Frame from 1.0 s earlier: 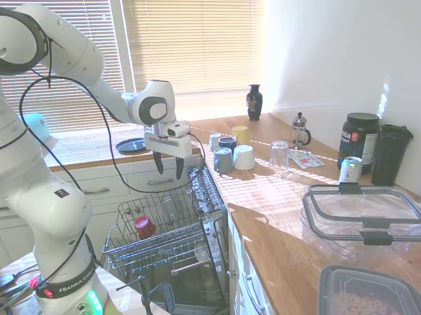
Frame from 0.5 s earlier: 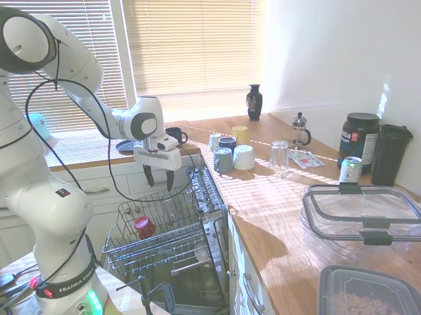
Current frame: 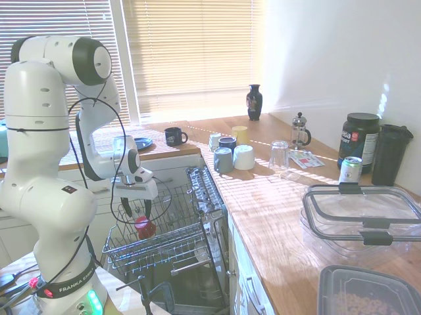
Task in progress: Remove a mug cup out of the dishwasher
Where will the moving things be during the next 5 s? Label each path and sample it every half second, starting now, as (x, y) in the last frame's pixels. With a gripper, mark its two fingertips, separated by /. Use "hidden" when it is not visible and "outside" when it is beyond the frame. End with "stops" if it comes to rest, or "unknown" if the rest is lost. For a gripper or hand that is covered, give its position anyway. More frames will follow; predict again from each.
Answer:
red mug: (145, 228) (145, 228) (145, 228) (145, 227) (145, 227) (145, 226) (144, 225) (144, 223) (152, 205) (169, 182) (192, 165)
gripper: (148, 217)/(132, 215) (141, 228)/(125, 227) (144, 231)/(128, 231) (147, 232)/(130, 234) (146, 232)/(131, 234) (146, 231)/(138, 233) (143, 231)/(141, 231) (142, 229)/(141, 229) (145, 213)/(144, 213) (168, 186)/(167, 186) (189, 170)/(189, 170)

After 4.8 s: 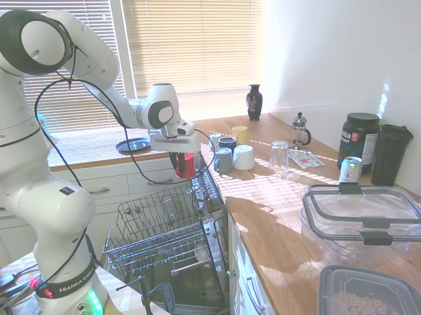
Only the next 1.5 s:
red mug: (185, 165) (201, 164) (220, 168) (230, 170)
gripper: (182, 171)/(181, 171) (199, 168)/(198, 168) (219, 175)/(218, 175) (227, 176)/(226, 176)

